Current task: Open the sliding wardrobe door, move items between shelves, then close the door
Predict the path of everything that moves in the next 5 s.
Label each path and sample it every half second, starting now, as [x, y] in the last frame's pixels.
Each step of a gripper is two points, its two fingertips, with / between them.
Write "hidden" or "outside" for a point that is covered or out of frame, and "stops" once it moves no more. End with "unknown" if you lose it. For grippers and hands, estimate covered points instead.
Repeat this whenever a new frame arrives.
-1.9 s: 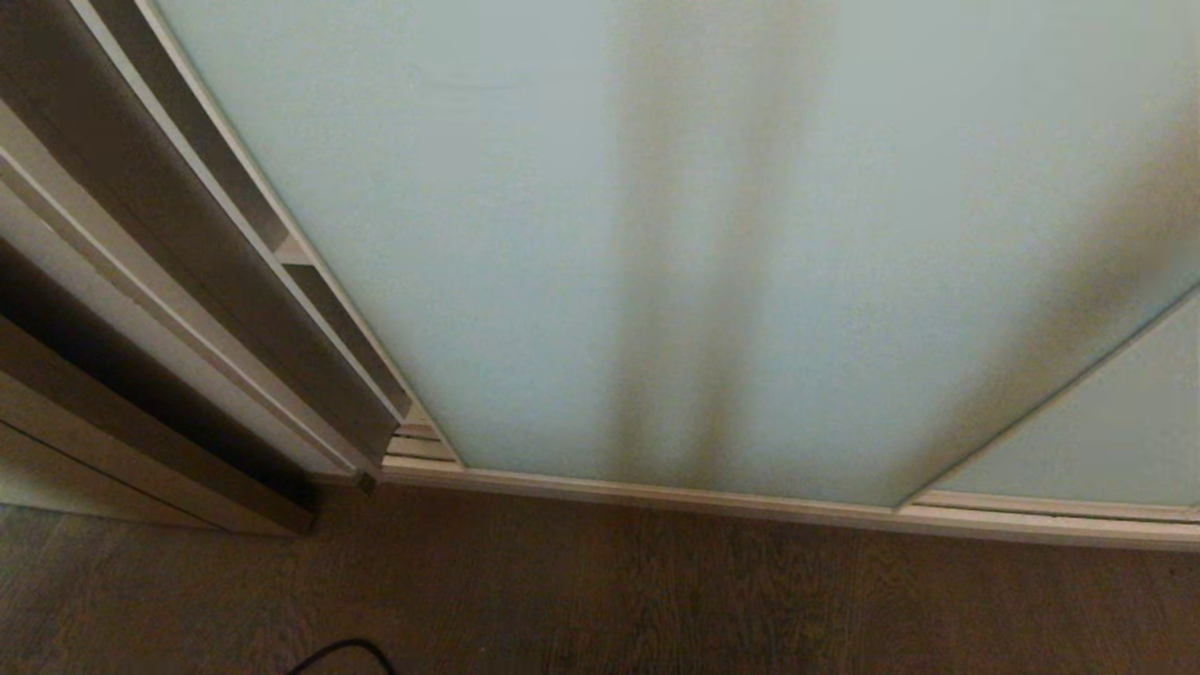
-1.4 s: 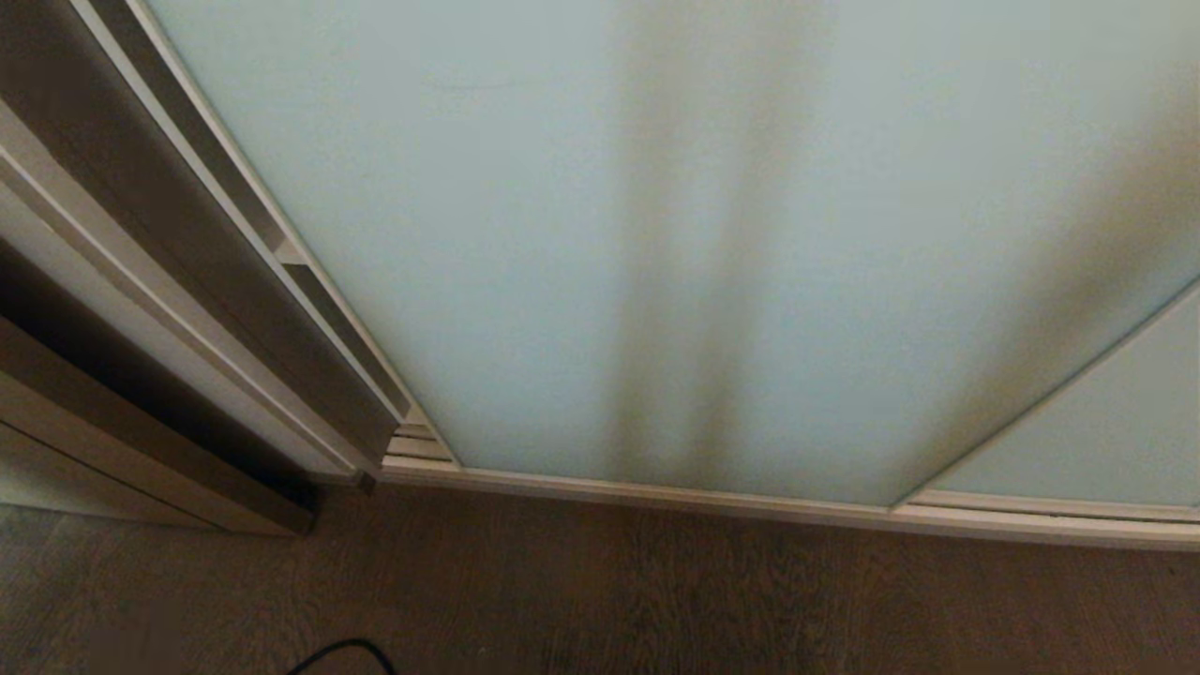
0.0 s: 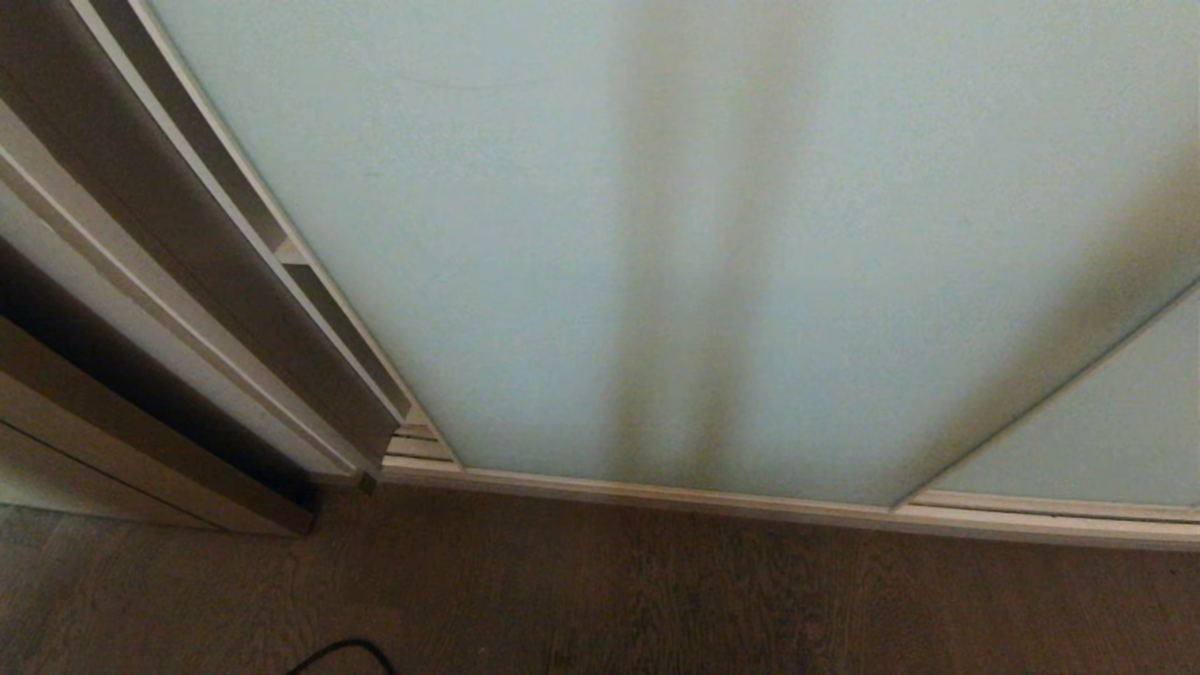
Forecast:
frosted glass sliding door: [716, 219] [716, 219] [709, 219] [682, 215] [640, 212] [599, 208] stops

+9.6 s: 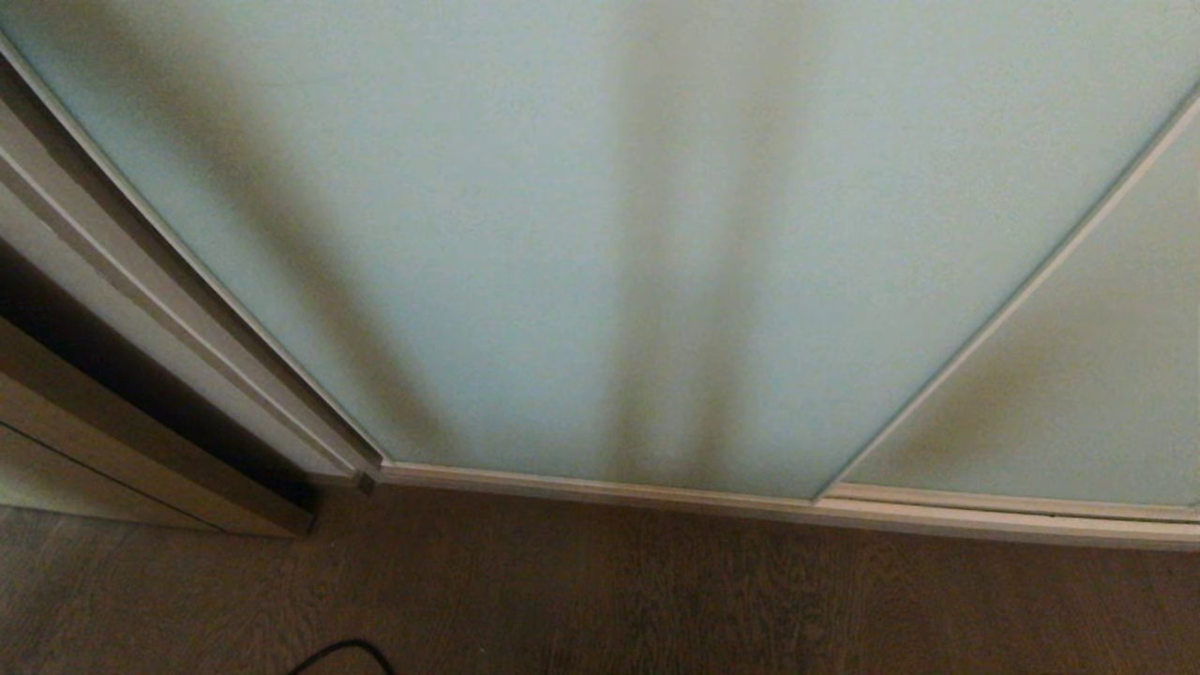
frosted glass sliding door: [606, 208] [606, 208] [611, 208] [638, 210] [669, 214] [699, 217] [751, 224] [812, 233] [884, 246] [945, 262] [995, 279]

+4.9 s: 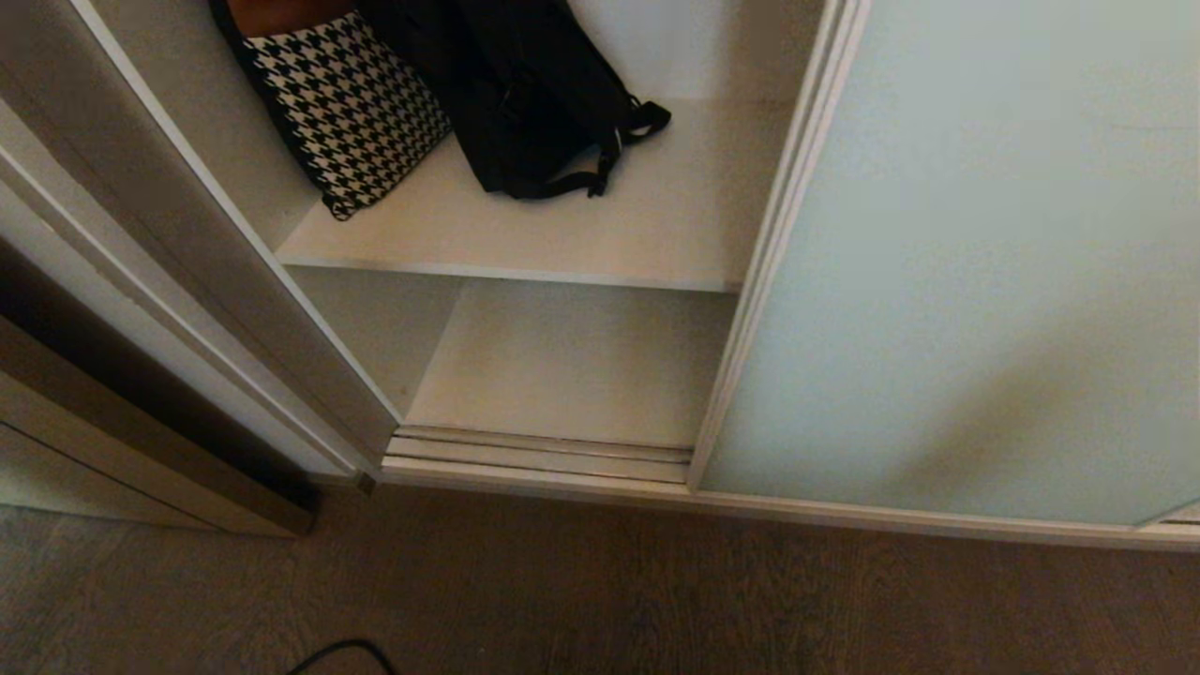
frosted glass sliding door: [982, 274] [1028, 293] [1063, 313] [1084, 332] [1095, 343] [1098, 346] [1097, 345] [1097, 345] [1097, 345] [1097, 345] [1100, 372]
robot's left gripper: outside [52, 629]/[55, 629] outside outside outside stops

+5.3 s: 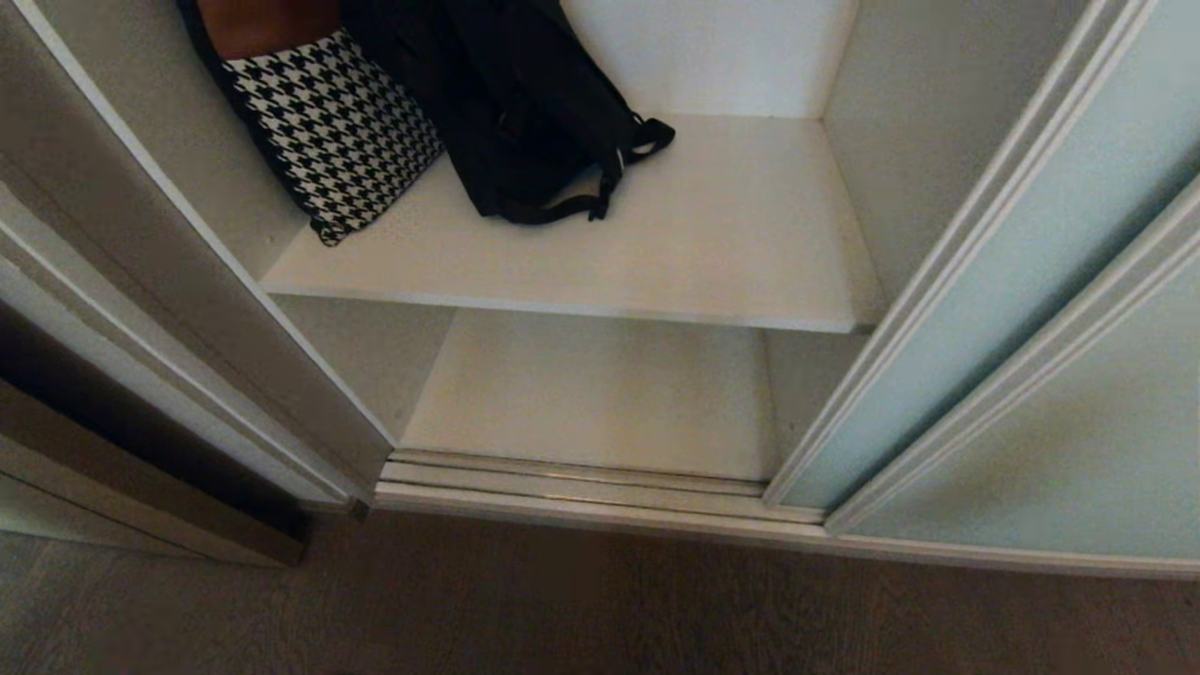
frosted glass sliding door: [1106, 416] [1108, 434] [1110, 450] stops
robot's left gripper: outside outside outside outside outside [249, 60]/[302, 30] [326, 94]/[392, 53] [387, 113]/[451, 78] [394, 86]/[461, 54] [402, 91]/[455, 69] [427, 91]/[428, 91]

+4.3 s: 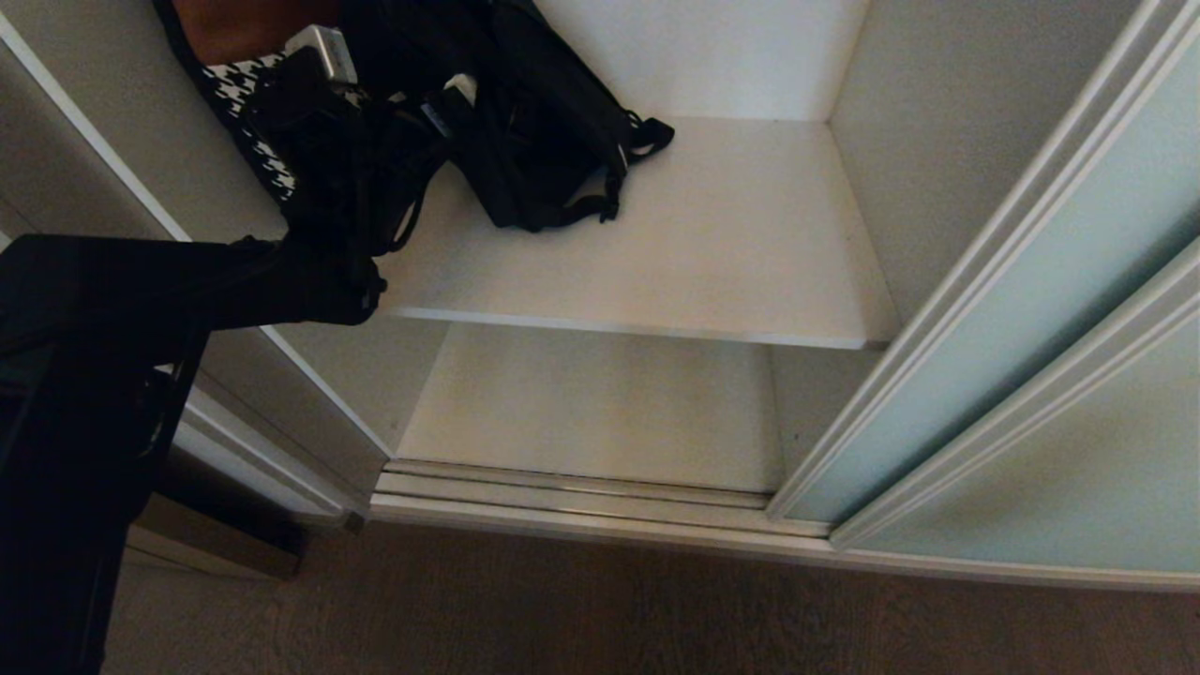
frosted glass sliding door: [1110, 450] [1110, 450] [1110, 450] [1110, 450] [1110, 450] [1110, 450] [1112, 471] [1118, 542] stops
robot's left gripper: [394, 90]/[462, 61] [416, 93]/[438, 83] [413, 68]/[414, 68] [389, 55]/[390, 54] [396, 70]/[421, 59] [388, 61]/[449, 34] [406, 95]/[475, 61] [408, 99]/[481, 62] [368, 70]/[443, 14] [361, 41]/outside [381, 92]/[446, 22]

